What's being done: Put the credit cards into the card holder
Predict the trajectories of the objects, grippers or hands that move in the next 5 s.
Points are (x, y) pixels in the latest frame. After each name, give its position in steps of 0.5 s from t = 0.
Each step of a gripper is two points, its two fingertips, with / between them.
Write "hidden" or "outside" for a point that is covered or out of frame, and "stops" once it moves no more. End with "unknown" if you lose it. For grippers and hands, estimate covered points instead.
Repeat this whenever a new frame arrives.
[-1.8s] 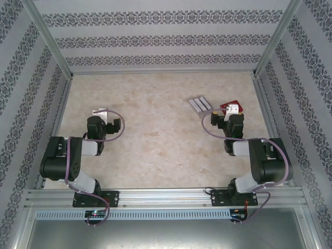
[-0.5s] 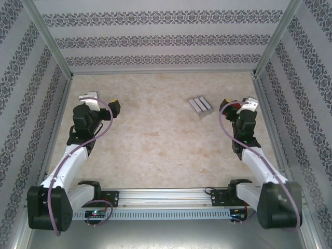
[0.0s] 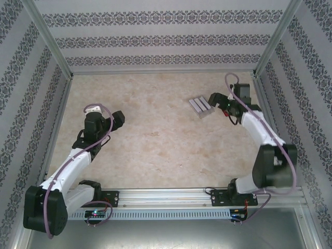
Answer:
clear card stand: (201, 106) (201, 106) (181, 107) (165, 107) stops
red card holder: (231, 108) (231, 108) (231, 108) (231, 108) (231, 108) (231, 108) (225, 114) (205, 129) (183, 142) (178, 142) (175, 141)
blue credit card: (197, 106) (197, 106) (176, 104) (159, 103) stops
robot's left gripper: (104, 120)/(120, 114) (126, 127)/(141, 124) (123, 128)/(139, 123) (120, 132)/(136, 128) (117, 126)/(134, 125) (118, 129)/(136, 127) (119, 128)/(136, 127) (120, 129)/(138, 128) (136, 130)/(150, 131) (149, 137)/(159, 137) (161, 138)/(166, 137)
robot's right gripper: (213, 100)/(228, 107) (200, 97)/(213, 105) (185, 107)/(195, 114) (166, 107)/(177, 113) (226, 101)/(238, 113) (231, 97)/(242, 109) (226, 106)/(236, 113) (202, 126)/(215, 129) (174, 139)/(189, 138) (180, 145)/(192, 147) (178, 147)/(182, 148)

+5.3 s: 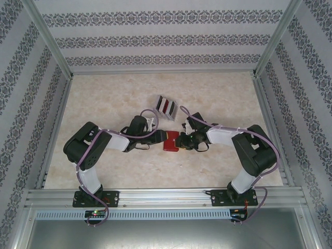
red card holder: (171, 141) (168, 139) (165, 137) (165, 138) (166, 139) (163, 138) (159, 137) (157, 136) (157, 136) (157, 136) (160, 135)
robot's left gripper: (164, 138)/(168, 137) (164, 139)/(167, 138) (162, 138)/(164, 137) (162, 136)/(162, 136) (162, 137)/(162, 137) (159, 137)/(159, 137) (152, 136)/(152, 136) (151, 135)/(151, 135) (146, 137)/(152, 135) (145, 138)/(158, 135) (148, 139)/(160, 137)
robot's right gripper: (176, 146)/(178, 147) (173, 145)/(174, 146) (171, 142)/(175, 142) (168, 141)/(176, 142) (167, 140)/(173, 141) (172, 139)/(172, 139) (168, 137)/(177, 138) (159, 137)/(164, 137) (168, 136)/(169, 136) (164, 131)/(165, 131) (163, 127)/(163, 127)

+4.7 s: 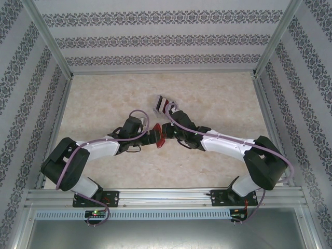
robot's left gripper: (147, 139)/(159, 137) (147, 138)/(160, 136) (146, 136)/(157, 132) (149, 139)/(158, 135) (149, 135)/(152, 134) (151, 135)/(151, 135) (150, 136)/(150, 136) (150, 136)/(150, 136) (150, 137)/(150, 137) (143, 136)/(151, 133) (146, 138)/(155, 135)
robot's right gripper: (163, 128)/(164, 128) (164, 129)/(164, 129) (165, 130)/(166, 130) (164, 130)/(164, 130) (165, 130)/(166, 130) (165, 135)/(169, 136) (173, 138)/(180, 139) (172, 141)/(175, 141) (169, 142)/(173, 143) stops

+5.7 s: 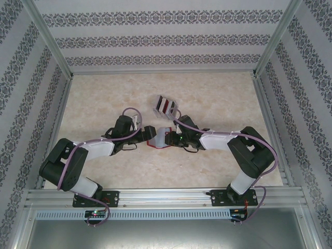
clear card stand: (165, 107) (165, 107) (165, 107) (165, 107) (165, 107) (165, 107) (165, 107) (165, 107) (169, 107) (175, 108) (176, 107)
red card holder: (159, 138) (158, 137) (155, 136) (154, 136) (152, 135) (149, 132) (148, 132) stops
robot's left gripper: (145, 136)/(156, 132) (150, 136)/(150, 136) (147, 134)/(147, 134) (146, 133)/(146, 133) (144, 133)/(144, 132) (142, 129)/(143, 129) (141, 130)/(142, 130) stops
robot's right gripper: (166, 141)/(170, 141) (165, 139)/(173, 141) (166, 112)/(177, 114) (166, 103)/(178, 104) (152, 97)/(168, 97) (154, 102)/(169, 98) (157, 105)/(172, 102) (150, 102)/(166, 99) (164, 108)/(180, 106) (161, 104)/(176, 101) (170, 106)/(184, 103)

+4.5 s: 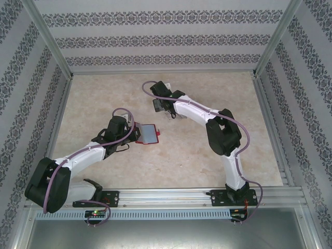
clear card stand: (175, 108) (176, 107) (176, 106) (176, 106) (176, 105) (178, 104) (184, 106) stops
red card holder: (146, 133) (147, 134) (147, 134) (148, 135) (148, 136) (153, 136) (157, 138) (157, 139) (156, 138) (155, 138) (153, 138)
blue credit card: hidden hidden hidden hidden hidden hidden (167, 139) (165, 140) (163, 141) (162, 140) (160, 139)
robot's left gripper: (139, 131)/(139, 131) (139, 132)/(140, 132) (140, 132)/(140, 132) (140, 133)/(140, 133) (140, 134)/(141, 134) (148, 134)/(148, 134) (151, 137)/(154, 136) (147, 135)/(149, 134) (139, 131)/(146, 130) (143, 133)/(143, 133) (143, 134)/(143, 134)
robot's right gripper: (161, 104)/(176, 101) (170, 106)/(184, 103) (174, 105)/(185, 101) (176, 103)/(184, 101) (179, 103)/(179, 103) (174, 107)/(174, 107) (172, 135)/(172, 135) (168, 138)/(169, 138) (167, 138)/(167, 138) (165, 138)/(165, 138) (163, 137)/(164, 137)

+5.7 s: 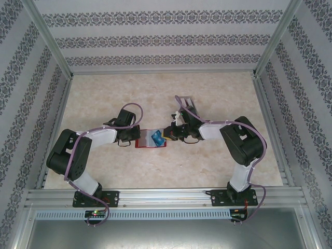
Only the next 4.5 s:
blue credit card: (158, 138) (157, 138) (155, 138) (154, 137) (152, 135) stops
robot's left gripper: (138, 135)/(138, 135) (138, 135)/(138, 135) (138, 135)/(138, 135) (137, 135)/(137, 135) (137, 135)/(137, 135) (131, 134)/(131, 134) (131, 139)/(131, 139) stops
robot's right gripper: (162, 136)/(162, 136) (161, 135)/(161, 135) (159, 136)/(159, 136) (156, 135)/(157, 135) (155, 134)/(156, 134) (152, 132)/(153, 133) (153, 133)/(154, 133) (152, 132)/(152, 132) (148, 132)/(149, 133) (150, 132)/(153, 133)

